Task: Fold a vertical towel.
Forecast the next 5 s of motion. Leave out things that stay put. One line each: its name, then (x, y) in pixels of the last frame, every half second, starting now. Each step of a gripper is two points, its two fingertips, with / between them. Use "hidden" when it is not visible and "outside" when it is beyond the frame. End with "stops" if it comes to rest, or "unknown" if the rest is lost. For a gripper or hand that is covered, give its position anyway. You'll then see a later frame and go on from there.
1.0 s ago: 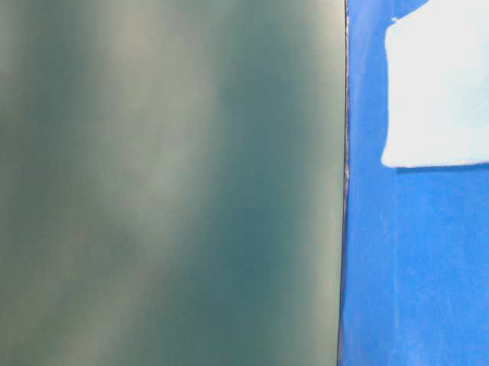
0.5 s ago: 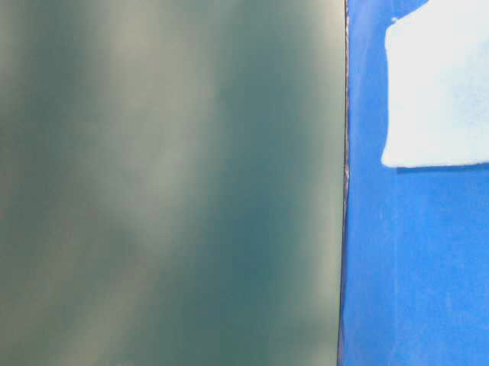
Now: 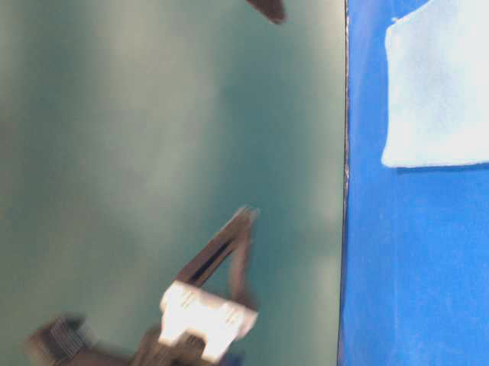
light blue towel: (442, 88) (442, 88) (441, 88) (441, 88) (429, 92) (411, 90) (398, 84) (428, 82) (455, 80) stops
robot's left gripper: (246, 227)/(246, 216) (350, 178)/(365, 152) (381, 170)/(396, 147) (393, 164)/(396, 160) (353, 165)/(355, 161) (321, 165)/(323, 162) (311, 167)/(313, 164) (390, 166)/(395, 165) (482, 154)/outside (467, 143)/outside (388, 167)/(439, 174)
robot's right gripper: (287, 26)/(283, 16) (382, 43)/(365, 25) (402, 43)/(387, 27) (399, 39)/(392, 32) (367, 45)/(361, 38) (333, 43)/(328, 36) (304, 20)/(301, 16) outside outside outside outside

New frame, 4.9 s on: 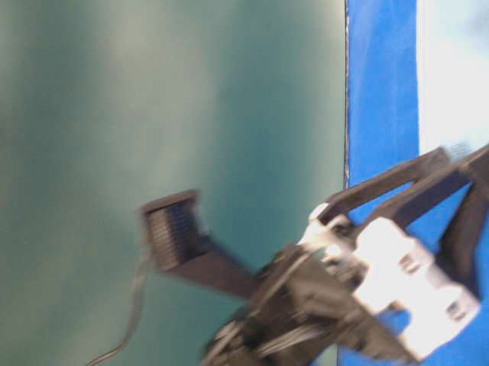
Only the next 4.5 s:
robot's left gripper: (430, 154)/outside (237, 227)/(245, 254) outside outside outside outside outside outside stops

